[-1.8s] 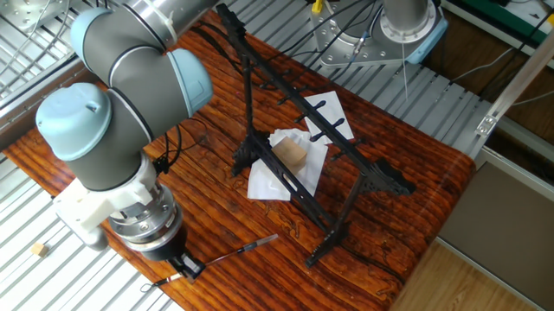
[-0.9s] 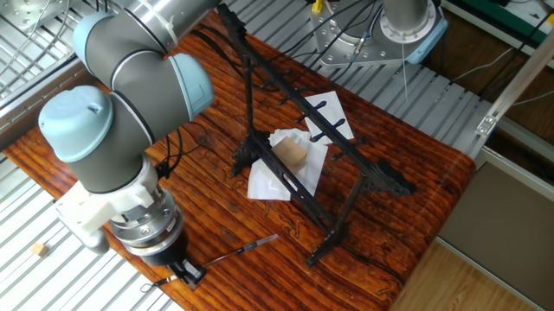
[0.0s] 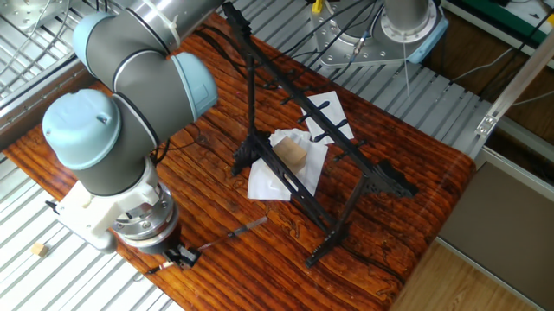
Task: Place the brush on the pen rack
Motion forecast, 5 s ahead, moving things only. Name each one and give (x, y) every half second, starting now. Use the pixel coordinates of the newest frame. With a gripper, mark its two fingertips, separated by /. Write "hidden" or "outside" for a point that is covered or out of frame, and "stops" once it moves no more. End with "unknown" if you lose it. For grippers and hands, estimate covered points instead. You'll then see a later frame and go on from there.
gripper: (187, 267)/(174, 259) (186, 262)/(172, 254) (181, 260)/(169, 252) (182, 261)/(174, 254) (183, 259)/(176, 252) (187, 258)/(179, 250) (192, 257)/(183, 248) (190, 253)/(180, 245) (189, 256)/(180, 247) (190, 259)/(181, 251) (187, 258)/(183, 255)

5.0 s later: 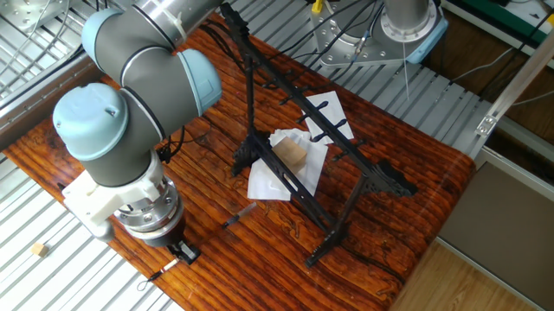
calligraphy brush: (203, 242) (200, 239) (199, 235) (198, 235) (194, 238) (193, 251) (196, 269) (206, 281) (209, 291) (217, 298) (223, 301)
gripper: (186, 258)/(183, 255) (185, 253)/(185, 253) (185, 251)/(185, 251) (184, 253)/(184, 252) (180, 256)/(180, 255) (180, 272)/(179, 272) (181, 292)/(181, 292) (192, 309)/(191, 309) outside outside outside

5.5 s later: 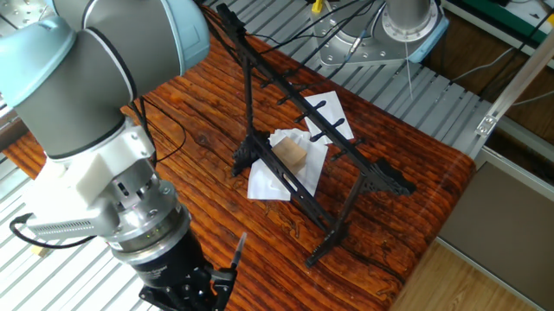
calligraphy brush: (225, 296) (220, 299) (214, 300) (216, 298) (224, 285) (231, 258) (238, 231) (246, 213) (248, 206) (244, 199) (240, 193)
gripper: outside outside outside outside (217, 301)/(217, 301) (246, 254)/(246, 255) (254, 233)/(254, 234) (241, 227)/(240, 227) (258, 212)/(258, 212) (255, 200)/(255, 201) (245, 200)/(245, 201)

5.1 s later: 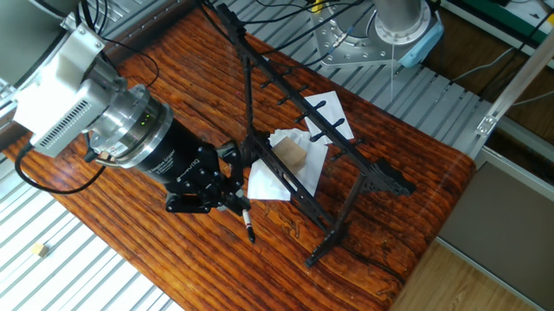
calligraphy brush: (239, 192) (233, 190) (220, 189) (209, 189) (210, 189) (212, 178) (213, 164) (214, 153) (213, 153) (212, 149) (210, 146)
gripper: (245, 201)/(245, 201) (240, 201)/(240, 201) (219, 203)/(218, 203) (204, 205)/(203, 205) (206, 206)/(206, 206) (208, 190)/(208, 190) (213, 166)/(212, 166) (215, 162)/(215, 162) (214, 161)/(213, 161) (212, 152)/(212, 152) (209, 151)/(209, 152)

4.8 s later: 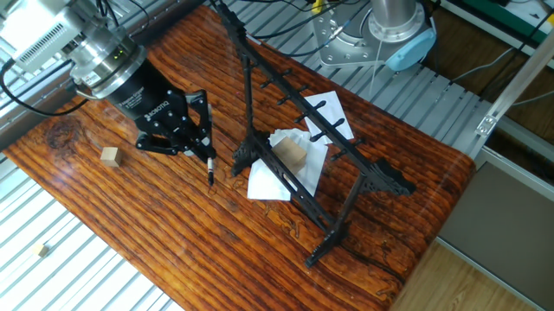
calligraphy brush: (210, 146) (210, 145) (217, 141) (220, 138) (215, 141) (208, 134) (202, 125) (196, 116) stops
gripper: (211, 151)/(210, 151) (208, 152)/(208, 153) (217, 146)/(217, 146) (225, 142)/(225, 142) (221, 139)/(221, 139) (212, 134)/(212, 135) (204, 124)/(203, 124) (204, 117)/(204, 118) stops

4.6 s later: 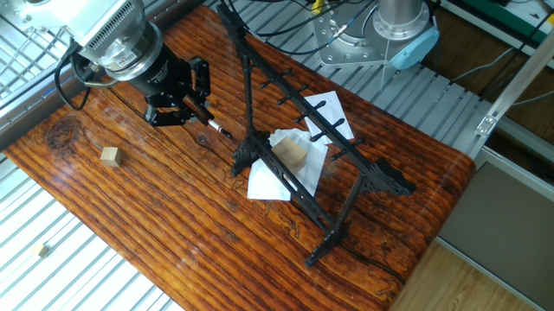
calligraphy brush: (197, 111) (197, 111) (204, 117) (211, 122) (212, 110) (214, 95) (215, 81) (216, 71) (216, 67) stops
gripper: (208, 114)/(208, 115) (208, 115)/(207, 115) (218, 122)/(217, 122) (220, 124)/(220, 124) (224, 123)/(224, 123) (225, 103)/(224, 103) (224, 83)/(224, 84) (225, 71)/(224, 71) (225, 66)/(225, 66) stops

